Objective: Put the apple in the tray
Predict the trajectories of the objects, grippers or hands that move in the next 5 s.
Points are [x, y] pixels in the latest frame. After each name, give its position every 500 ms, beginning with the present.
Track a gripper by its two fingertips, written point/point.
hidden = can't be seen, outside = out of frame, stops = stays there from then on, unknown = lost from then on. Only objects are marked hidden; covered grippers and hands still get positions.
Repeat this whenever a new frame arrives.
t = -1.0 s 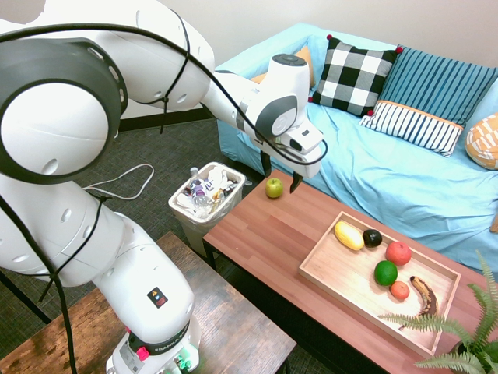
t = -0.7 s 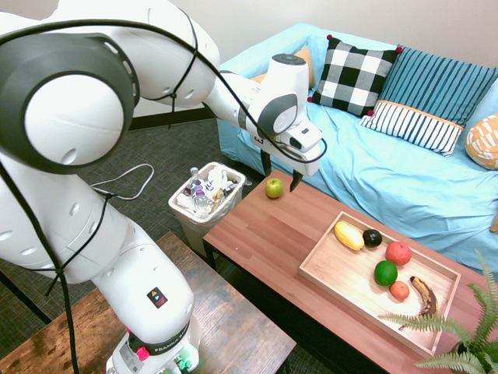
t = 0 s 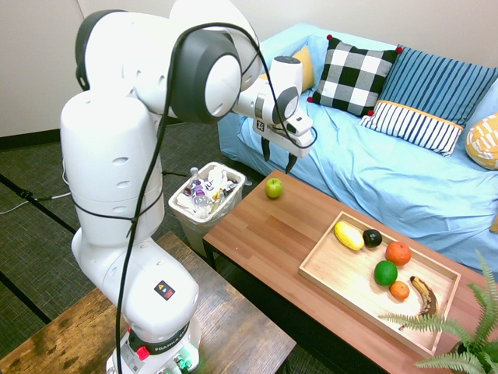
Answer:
green apple: [274, 188] [274, 188] [274, 188] [274, 188] [272, 187] [271, 187] [275, 183] [297, 176] [325, 197] [351, 239] [350, 260]
gripper: [288, 170]/[270, 159] [286, 171]/[271, 161] [286, 180]/[273, 171] [283, 183]/[270, 173] [282, 185]/[269, 176] [280, 189]/[268, 180] [278, 190]/[268, 181] [303, 178]/[293, 169] [334, 204]/[326, 192] [356, 247]/[349, 231] [355, 271]/[349, 254]

